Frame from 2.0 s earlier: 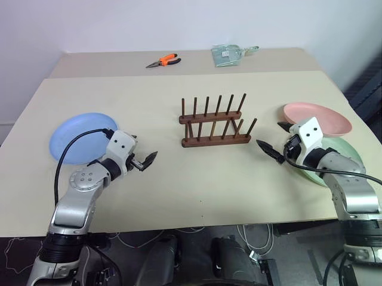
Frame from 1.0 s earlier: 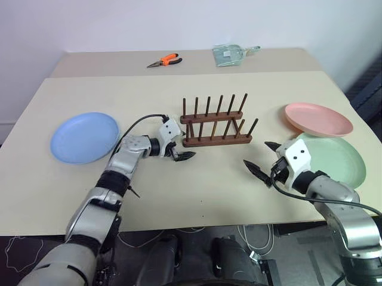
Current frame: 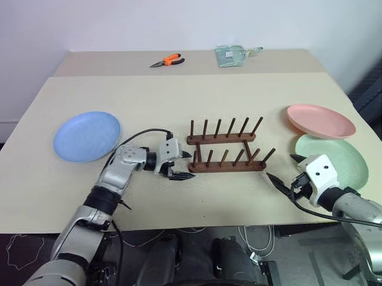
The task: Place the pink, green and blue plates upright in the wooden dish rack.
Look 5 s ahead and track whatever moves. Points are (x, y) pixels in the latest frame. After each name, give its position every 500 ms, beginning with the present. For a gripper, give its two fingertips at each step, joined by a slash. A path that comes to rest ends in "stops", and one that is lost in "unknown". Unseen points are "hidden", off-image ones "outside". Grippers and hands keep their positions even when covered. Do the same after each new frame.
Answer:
pink plate: (318, 119) (318, 119) (318, 119) (317, 118) (317, 118) (315, 88) (269, 65) (254, 101) (258, 104) stops
green plate: (329, 160) (329, 160) (329, 160) (329, 160) (328, 159) (326, 157) (329, 160) (329, 160) (332, 162) (339, 151) (336, 27)
wooden dish rack: (230, 148) (227, 147) (223, 137) (221, 131) (220, 125) (217, 124) (220, 125) (220, 125) (222, 125) stops
left gripper: (193, 157)/(196, 176) (200, 172)/(203, 177) (203, 163)/(204, 166) (204, 159)/(206, 162) (205, 155)/(207, 158) (199, 155)/(201, 157) (200, 151)/(202, 154) (199, 151)/(201, 154) (201, 154)/(202, 157) (203, 155)/(204, 158) (198, 153)/(200, 155)
right gripper: (266, 172)/(289, 155) (252, 171)/(259, 166) (262, 156)/(265, 153) (285, 145)/(288, 142) (308, 134)/(311, 130) (306, 116)/(311, 111) (263, 90)/(267, 89) (251, 108)/(267, 100) (286, 151)/(303, 139) (305, 152)/(311, 147) (332, 14)/(337, 14)

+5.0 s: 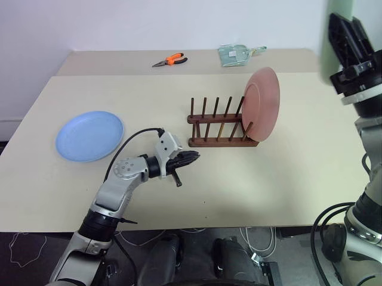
pink plate: (261, 104) (254, 102) (253, 102) (258, 103) (267, 104) (267, 104) (267, 104) (260, 104) stops
green plate: (336, 27) (225, 84) (224, 99) (230, 100) (238, 108) (238, 108) (238, 108) (232, 107) stops
blue plate: (88, 137) (82, 139) (82, 139) (82, 139) (82, 139) (90, 129) (109, 104) (173, 72) (175, 75) (180, 72) (180, 72)
wooden dish rack: (224, 125) (218, 124) (218, 124) (218, 124) (218, 124) (218, 124) (218, 124) (213, 124) stops
left gripper: (198, 153)/(200, 155) (173, 144)/(175, 146) (174, 145)/(181, 155) (137, 122)/(157, 135) (81, 127)/(105, 133) (40, 134)/(59, 134) (76, 111)/(80, 112) (135, 63)/(139, 61) (138, 67)/(141, 66) (135, 61)/(142, 58) (108, 49)/(129, 45)
right gripper: (332, 14)/(337, 14) (226, 67)/(229, 66) (218, 69)/(222, 69) (215, 74)/(238, 56) (198, 99)/(219, 70) (180, 128)/(193, 94) (178, 135)/(190, 102) (180, 113)/(183, 95) (177, 127)/(181, 94) (180, 121)/(181, 102) (181, 109)/(179, 107)

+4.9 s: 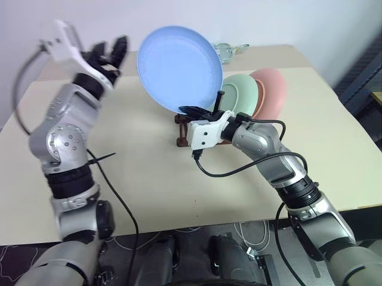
pink plate: (260, 104) (260, 104) (260, 104) (260, 104) (264, 104) (267, 104) (267, 104) (267, 104) (263, 103) (254, 103) (252, 105)
green plate: (232, 107) (232, 107) (232, 107) (232, 107) (235, 108) (238, 108) (230, 105) (225, 103) stops
blue plate: (180, 70) (183, 80) (187, 90) (188, 100) (192, 104) stops
left gripper: (104, 41)/(126, 36) (121, 81)/(139, 82) (137, 121)/(153, 127) (145, 138)/(160, 147) (161, 140)/(174, 152) (177, 145)/(188, 159) (180, 151)/(191, 165) (178, 153)/(188, 168) (177, 154)/(187, 169) (166, 151)/(177, 165) (138, 143)/(151, 155)
right gripper: (181, 111)/(178, 108) (181, 103)/(182, 101) (182, 95)/(185, 94) (177, 90)/(193, 81) (212, 112)/(223, 104) (243, 133)/(245, 130) (239, 127)/(241, 124) (276, 90)/(278, 86) (287, 89)/(289, 85) (278, 104)/(280, 101) (301, 124)/(303, 121)

